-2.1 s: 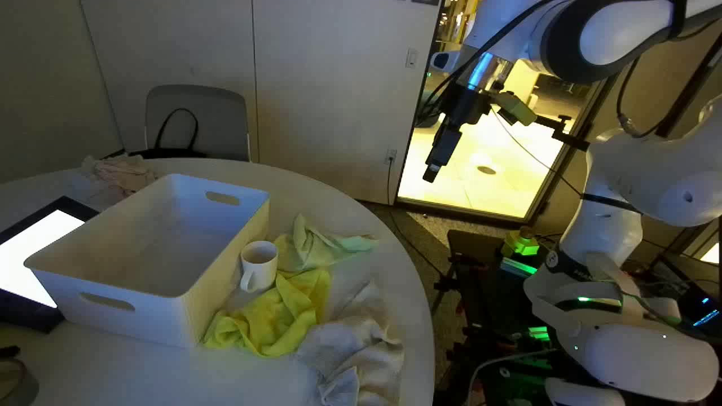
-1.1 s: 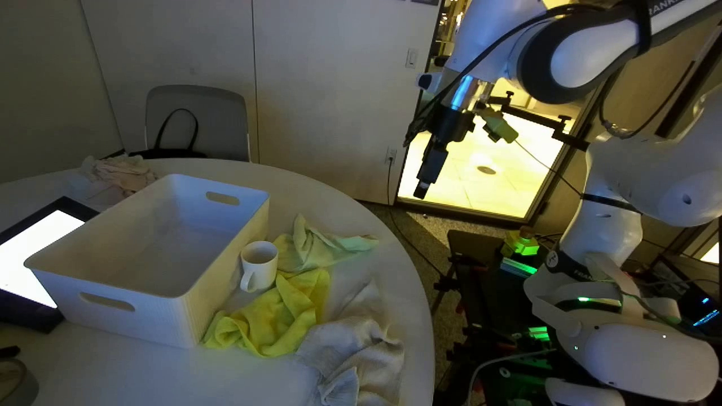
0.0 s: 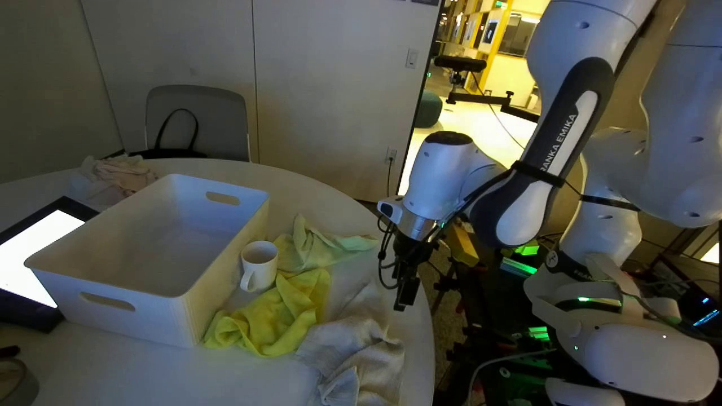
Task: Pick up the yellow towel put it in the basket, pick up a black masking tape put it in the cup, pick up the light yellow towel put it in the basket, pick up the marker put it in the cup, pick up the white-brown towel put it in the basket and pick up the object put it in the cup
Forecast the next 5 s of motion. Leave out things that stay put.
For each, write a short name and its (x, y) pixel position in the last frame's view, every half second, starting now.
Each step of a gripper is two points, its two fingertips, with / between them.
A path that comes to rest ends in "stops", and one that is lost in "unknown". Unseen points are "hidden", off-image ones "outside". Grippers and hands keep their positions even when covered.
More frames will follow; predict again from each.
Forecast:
white towel: (354, 352) (354, 352) (354, 352) (354, 352) (356, 351) (357, 338) (357, 323) (356, 306) (353, 261) (353, 233) (371, 226)
gripper: (395, 279)/(398, 309) (385, 276)/(385, 303) (374, 279)/(373, 306) (366, 276)/(363, 301) (365, 277)/(363, 299) (367, 287)/(366, 294) (366, 284)/(366, 284) (364, 249)/(364, 249) (357, 211)/(357, 211) (362, 188)/(362, 188) (395, 180)/(395, 180)

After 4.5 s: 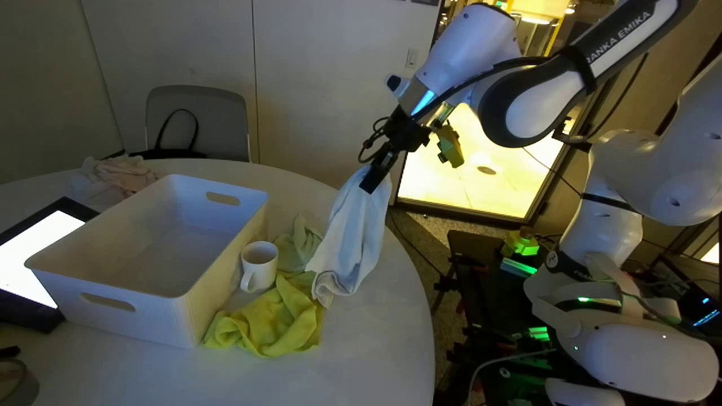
white towel: (352, 233) (370, 227) (388, 220) (389, 219) (377, 221) (361, 224) (326, 219) (274, 206) (216, 189) (164, 175) (138, 161)
gripper: (361, 189)/(361, 189) (393, 181)/(393, 181) (408, 167)/(408, 167) (401, 154)/(401, 154) (389, 146)/(389, 146) (370, 142)/(370, 142) (336, 134)/(336, 134) (273, 113)/(273, 113) (208, 84)/(208, 84) (137, 49)/(137, 49) (106, 5)/(106, 5)

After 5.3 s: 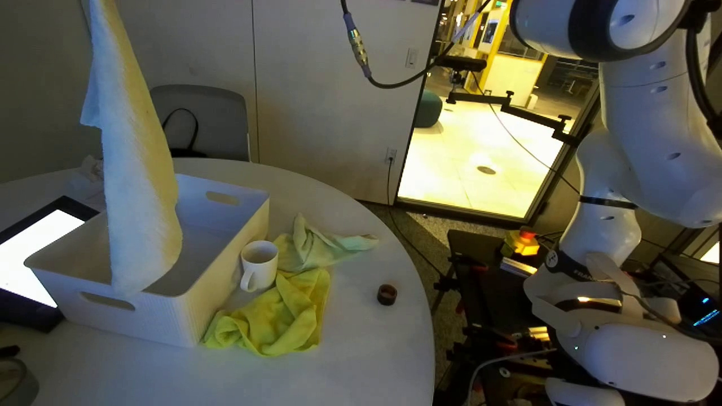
white towel: (134, 152) (151, 194) (167, 236) (180, 270) stops
gripper: outside (135, 26)/(131, 25) (186, 47)/(145, 39) (233, 31)/(176, 23) (278, 40)/(233, 40) (313, 65)/(274, 68) (344, 107)/(310, 114) (376, 159)/(349, 170) (418, 208)/(401, 222) (412, 214)/(398, 229) (406, 238)/(396, 256)

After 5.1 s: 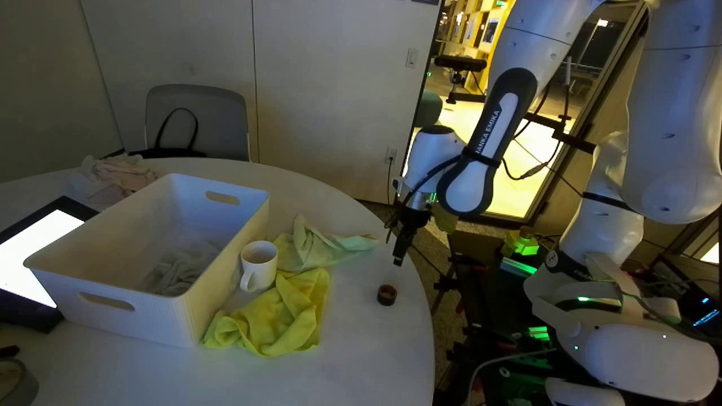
gripper: (406, 246)/(397, 264) (405, 260)/(400, 281) (403, 267)/(400, 289) (402, 271)/(401, 294) (403, 279)/(404, 304) (400, 281)/(402, 306) (395, 275)/(395, 300) (392, 271)/(391, 295) (395, 268)/(393, 291) (391, 271)/(389, 294) (389, 273)/(387, 297)

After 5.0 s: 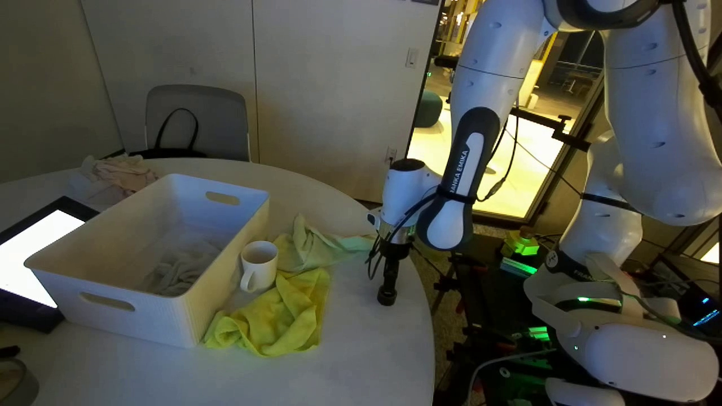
black tape roll: (387, 294) (387, 294) (385, 289) (385, 292) (380, 287) (374, 278) (359, 273) (337, 268) (318, 254) (299, 252) (279, 264)
gripper: (389, 273)/(387, 297) (388, 279)/(387, 298) (385, 286)/(384, 290) (385, 288)/(385, 292) (377, 287)/(377, 292) (372, 274)/(372, 279) (358, 264)/(358, 270) (337, 259)/(336, 265) (317, 245)/(316, 251) (304, 237)/(303, 243) (284, 255)/(282, 262)

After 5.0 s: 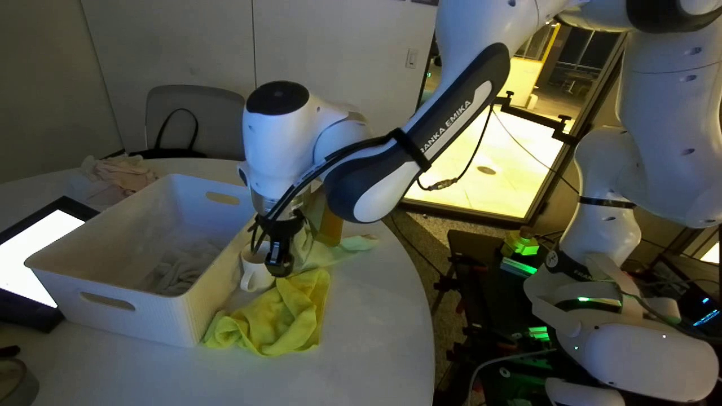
black tape roll: (279, 264) (256, 263) (248, 247) (249, 243) (249, 240) (249, 240) (249, 241) (249, 243) (254, 250) (258, 254) hidden
gripper: (284, 255)/(282, 262) (262, 254)/(260, 260) (256, 240)/(253, 246) (257, 234)/(255, 239) (260, 236)/(257, 241) (260, 236)/(257, 241) (260, 235)/(257, 240) (258, 237)/(256, 242) (262, 246)/(259, 251) (268, 245)/(263, 256) (267, 230)/(253, 257)

